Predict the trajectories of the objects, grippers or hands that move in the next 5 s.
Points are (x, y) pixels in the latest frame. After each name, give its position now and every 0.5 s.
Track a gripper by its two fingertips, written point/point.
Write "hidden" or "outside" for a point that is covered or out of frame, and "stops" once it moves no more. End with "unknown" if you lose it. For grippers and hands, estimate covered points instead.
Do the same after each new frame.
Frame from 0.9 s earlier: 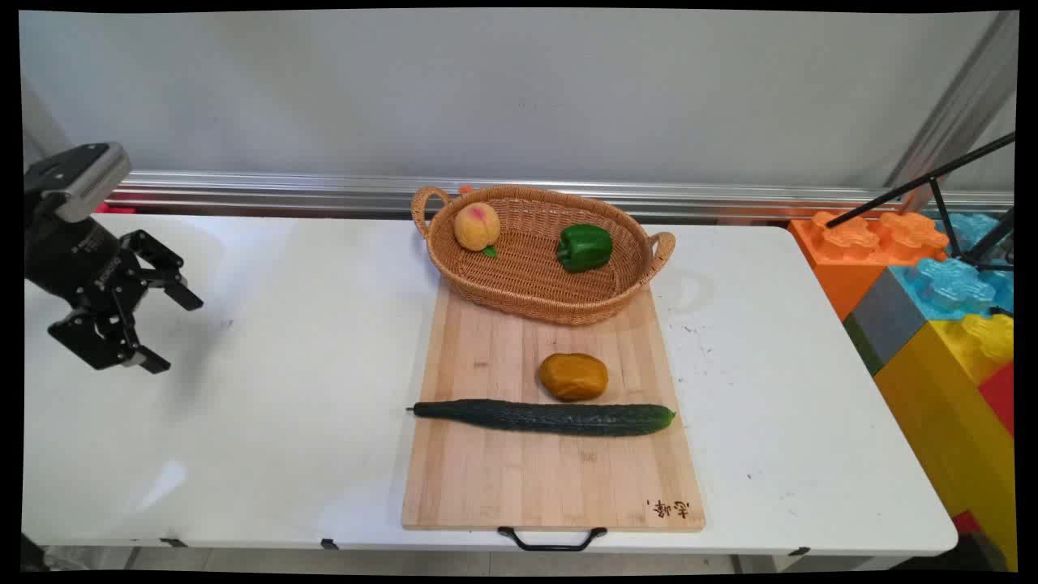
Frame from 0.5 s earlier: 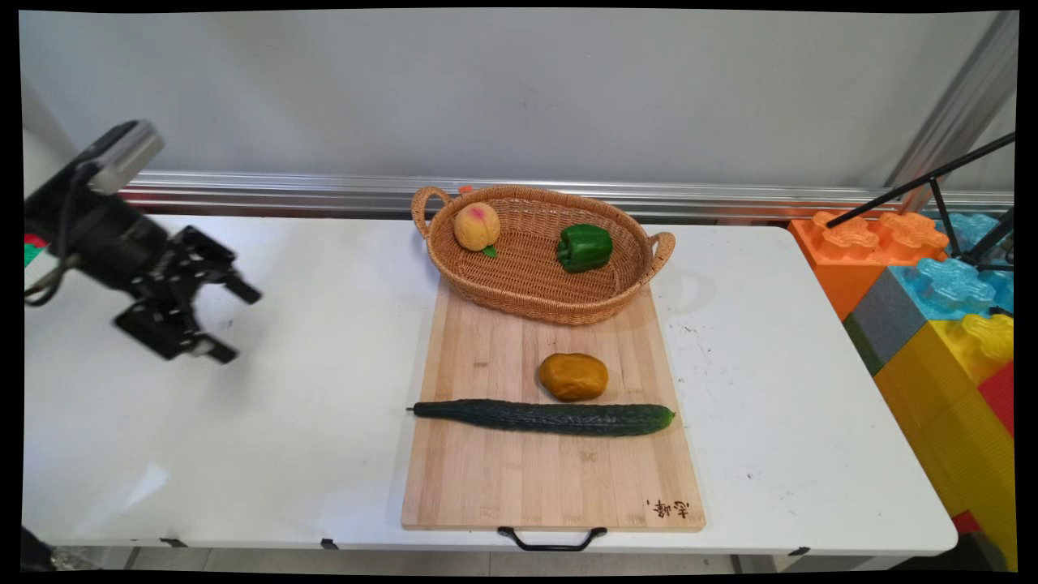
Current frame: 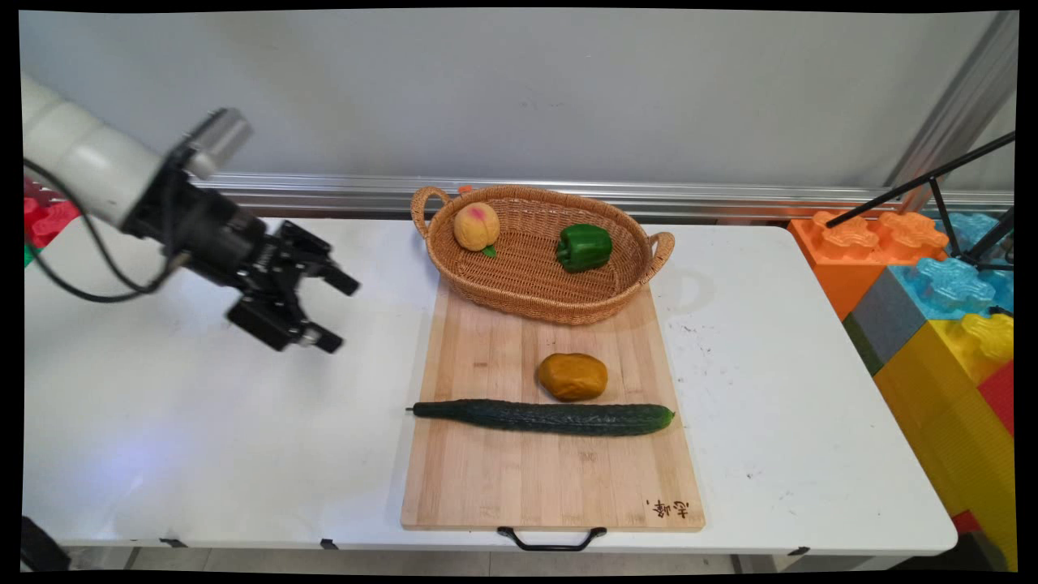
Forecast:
brown kiwi fruit: (573, 376) (573, 376) (573, 376) (573, 376) (573, 376) (571, 377) (573, 370) (580, 322) (559, 256) (537, 241) (524, 258)
black gripper: (355, 289)/(337, 346) (446, 309)/(439, 367) (516, 332)/(515, 389) (549, 338)/(553, 394) (564, 335)/(570, 392) (569, 347)/(574, 391) (573, 347)/(577, 384) (581, 298)/(584, 335) (564, 235)/(565, 267) (543, 222)/(545, 250) (530, 241)/(533, 266)

